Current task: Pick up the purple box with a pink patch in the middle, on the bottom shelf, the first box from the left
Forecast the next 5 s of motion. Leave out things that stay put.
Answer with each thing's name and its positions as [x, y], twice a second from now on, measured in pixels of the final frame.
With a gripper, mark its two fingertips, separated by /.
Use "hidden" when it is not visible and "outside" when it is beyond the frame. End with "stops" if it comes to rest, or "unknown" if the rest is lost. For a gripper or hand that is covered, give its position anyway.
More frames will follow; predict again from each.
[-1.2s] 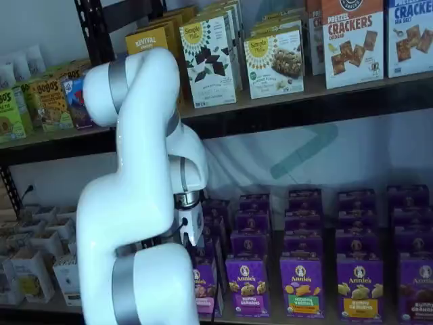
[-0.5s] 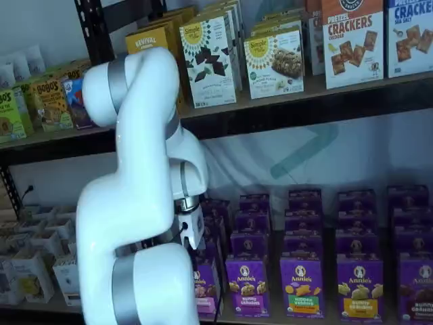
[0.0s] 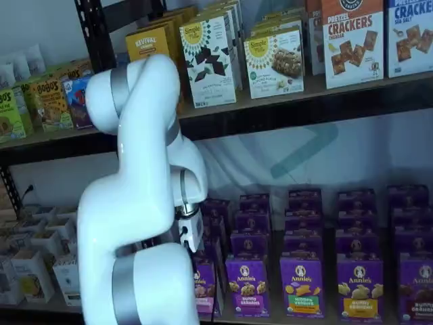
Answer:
gripper: [193, 270]/[201, 248] [195, 271]/[202, 249] [197, 271]/[204, 249] [199, 272]/[206, 251] [201, 275]/[208, 255] [201, 279]/[208, 259] [202, 281]/[208, 261] [203, 280]/[208, 265] [203, 280]/[208, 266] [203, 280]/[206, 268] [202, 280]/[206, 270]

